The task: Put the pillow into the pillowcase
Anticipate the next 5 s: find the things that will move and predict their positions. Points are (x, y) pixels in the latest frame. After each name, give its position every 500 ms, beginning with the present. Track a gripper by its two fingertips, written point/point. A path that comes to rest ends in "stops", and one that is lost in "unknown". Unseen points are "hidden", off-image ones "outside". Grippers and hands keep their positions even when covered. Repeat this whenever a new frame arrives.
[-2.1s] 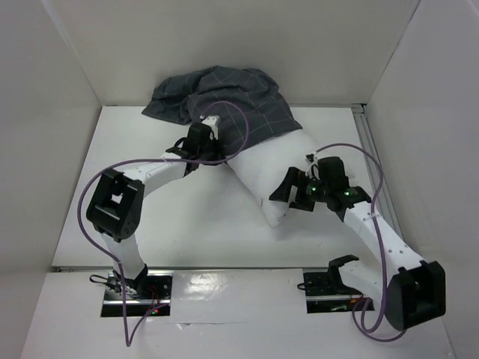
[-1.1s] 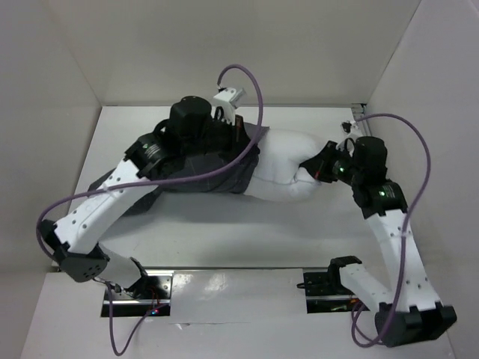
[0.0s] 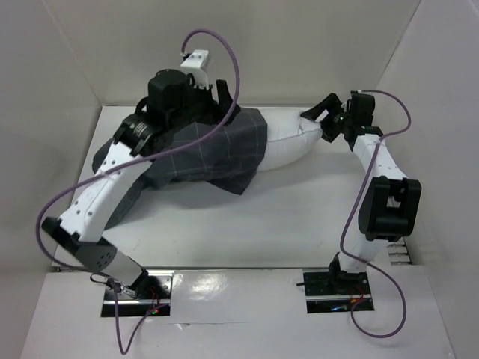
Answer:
white pillow: (234, 147) (237, 158) (241, 162) (245, 168) (239, 160) (236, 158) (234, 186) (231, 203) (230, 203) (228, 200) (238, 204)
dark grey checked pillowcase: (183, 156) (182, 167) (182, 166) (179, 173) (178, 165) (178, 158) (174, 180) (171, 190) (169, 188) (175, 189) (174, 207)
robot's left gripper: (218, 104)/(240, 108) (199, 184)/(222, 189) (199, 194)/(199, 194) (191, 158)/(191, 158) (198, 138)/(208, 140) (199, 127)/(215, 130) (187, 177)/(204, 178) (222, 161)/(242, 165) (236, 179)/(239, 180) (267, 186)/(267, 186) (262, 158)/(278, 162)
robot's right gripper: (302, 115)/(313, 130) (305, 155)/(308, 158) (309, 167)/(309, 167) (322, 165)/(322, 165) (302, 168)/(302, 168) (302, 118)/(322, 129) (296, 148)/(319, 156) (295, 171)/(317, 179) (287, 184)/(306, 193) (274, 186)/(275, 186) (275, 175)/(290, 184)

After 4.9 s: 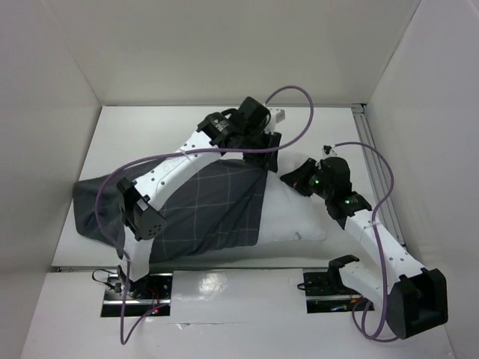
white pillow: (241, 203) (226, 207) (226, 207) (224, 202) (192, 155) (166, 110) (166, 126) (172, 133) (198, 145) (224, 157) (236, 158)
dark grey checked pillowcase: (176, 207) (166, 204) (165, 203) (166, 203) (133, 157) (111, 112) (114, 133) (119, 136) (145, 142) (170, 147) (179, 150)
robot's left gripper: (268, 168)/(278, 171) (188, 177)/(207, 180) (154, 252)/(175, 242) (170, 228)/(170, 228) (149, 126)/(174, 114) (162, 133)/(188, 127) (161, 133)/(184, 128) (159, 134)/(183, 128) (183, 151)/(207, 152) (200, 161)/(219, 163) (218, 149)/(218, 149)
robot's right gripper: (280, 177)/(283, 180) (287, 187)/(309, 196) (283, 217)/(303, 225) (285, 227)/(285, 227) (273, 139)/(280, 151) (265, 120)/(285, 128) (247, 136)/(266, 142) (218, 145)/(218, 145) (264, 171)/(264, 171) (277, 181)/(277, 181) (278, 182)/(299, 187)

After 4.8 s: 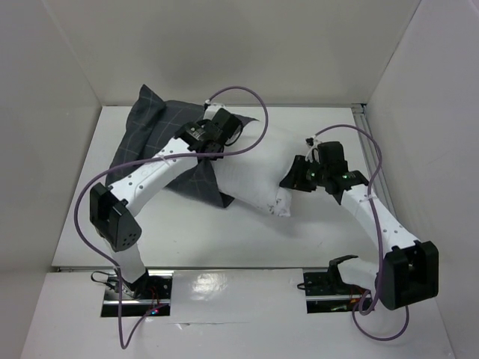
white pillow: (231, 158) (247, 159) (222, 156) (240, 162) (249, 169) (250, 171) (250, 169) (249, 170) (249, 171) (248, 170) (243, 166)
dark grey checked pillowcase: (172, 147) (192, 157) (193, 146) (216, 141) (214, 150) (208, 151) (203, 143) (210, 149) stops
robot's left gripper: (207, 152)/(207, 152) (241, 149)/(241, 149) (271, 147)/(271, 147) (276, 154)/(294, 161) (182, 110)/(206, 108) (155, 137)/(161, 136) (144, 106)/(144, 106) (140, 109)/(161, 106) (240, 166)/(258, 173) (239, 190)/(254, 197) (248, 192)/(248, 192)
robot's right gripper: (280, 183)/(288, 185) (289, 167)/(302, 175) (253, 169)/(253, 169) (259, 190)/(259, 190) (269, 188)/(289, 188) (274, 176)/(297, 176) (273, 178)/(295, 177) (273, 183)/(295, 185) (300, 182)/(318, 195) (293, 190)/(307, 205) (279, 194)/(289, 202)

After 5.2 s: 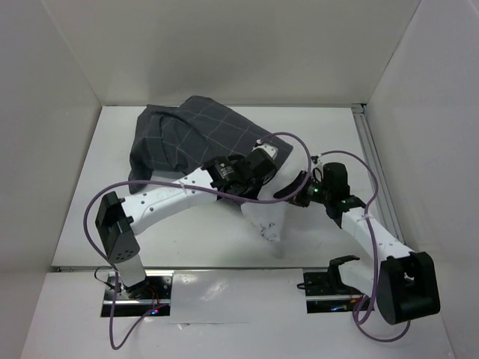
white pillow: (241, 165) (225, 164) (211, 187) (197, 210) (196, 211) (197, 209) (198, 195) (200, 159) (206, 147) stops
dark grey checked pillowcase: (207, 147) (177, 161) (163, 190) (148, 220) (147, 220) (150, 216) (163, 190) (181, 136) (184, 129) stops
robot's left gripper: (253, 194)/(253, 194) (268, 188)/(268, 188) (255, 170)/(271, 175) (221, 153)/(240, 156) (215, 158)/(215, 158) (228, 145)/(228, 145) (273, 152)/(273, 152) (267, 150)/(286, 153) (193, 166)/(213, 169) (182, 204)/(203, 204) (183, 200)/(198, 199)
robot's right gripper: (275, 195)/(275, 195) (258, 175)/(259, 175) (244, 198)/(244, 198) (251, 204)/(269, 206) (268, 187)/(282, 194) (245, 180)/(245, 180) (237, 176)/(237, 176) (252, 177)/(252, 177) (271, 156)/(283, 163) (275, 172)/(289, 179) (275, 173)/(289, 180)

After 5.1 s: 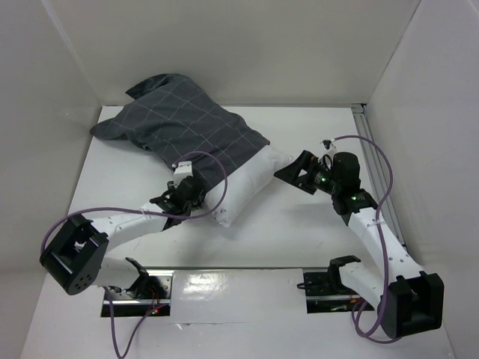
white pillow: (207, 146) (207, 146) (200, 134) (177, 133) (160, 155) (163, 169) (163, 171) (164, 171) (165, 172) (174, 168) (189, 157)
dark grey checked pillowcase: (184, 129) (184, 128) (173, 123) (150, 133) (139, 156) (144, 169) (145, 171) (147, 171) (149, 172) (160, 166) (177, 153)
robot's left gripper: (183, 199)/(197, 198) (194, 191)/(194, 191) (198, 184)/(198, 184) (231, 152)/(231, 152) (234, 180)/(234, 180) (226, 134)/(245, 139) (223, 133)/(243, 138) (218, 131)/(236, 136) (224, 138)/(224, 138) (260, 134)/(260, 134) (273, 141)/(273, 141)
robot's right gripper: (275, 173)/(289, 180) (260, 187)/(272, 194) (222, 193)/(222, 193) (215, 134)/(215, 134) (217, 173)/(217, 173) (231, 211)/(245, 211) (268, 176)/(283, 185) (249, 174)/(260, 184) (237, 176)/(243, 181) (240, 160)/(240, 160) (233, 169)/(233, 169)

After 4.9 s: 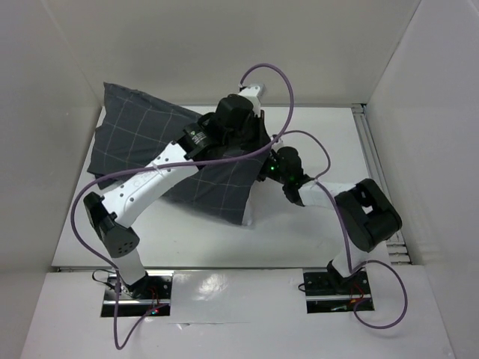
white pillow: (190, 158) (184, 156) (200, 155) (207, 151) (206, 151) (205, 152) (209, 140) (214, 128) (217, 142) (222, 155) (227, 166)
dark grey checked pillowcase: (178, 153) (174, 153) (188, 153) (195, 148) (194, 148) (193, 149) (197, 139) (202, 129) (203, 141) (206, 152) (208, 162)
robot's left gripper: (271, 141)/(271, 141) (273, 140)/(273, 140) (260, 97)/(260, 97) (252, 79)/(252, 79) (251, 78)/(251, 78) (250, 79)/(250, 79) (242, 73)/(242, 73) (217, 54)/(217, 54) (263, 120)/(263, 120) (285, 157)/(294, 161) (280, 143)/(298, 160)
robot's right gripper: (234, 167)/(234, 167) (227, 169)/(227, 169) (253, 164)/(266, 167) (273, 187)/(285, 192) (263, 199)/(272, 209) (246, 207)/(251, 212) (252, 189)/(252, 189) (270, 162)/(270, 162) (272, 213)/(272, 213) (273, 218)/(273, 218) (273, 218)/(273, 218)

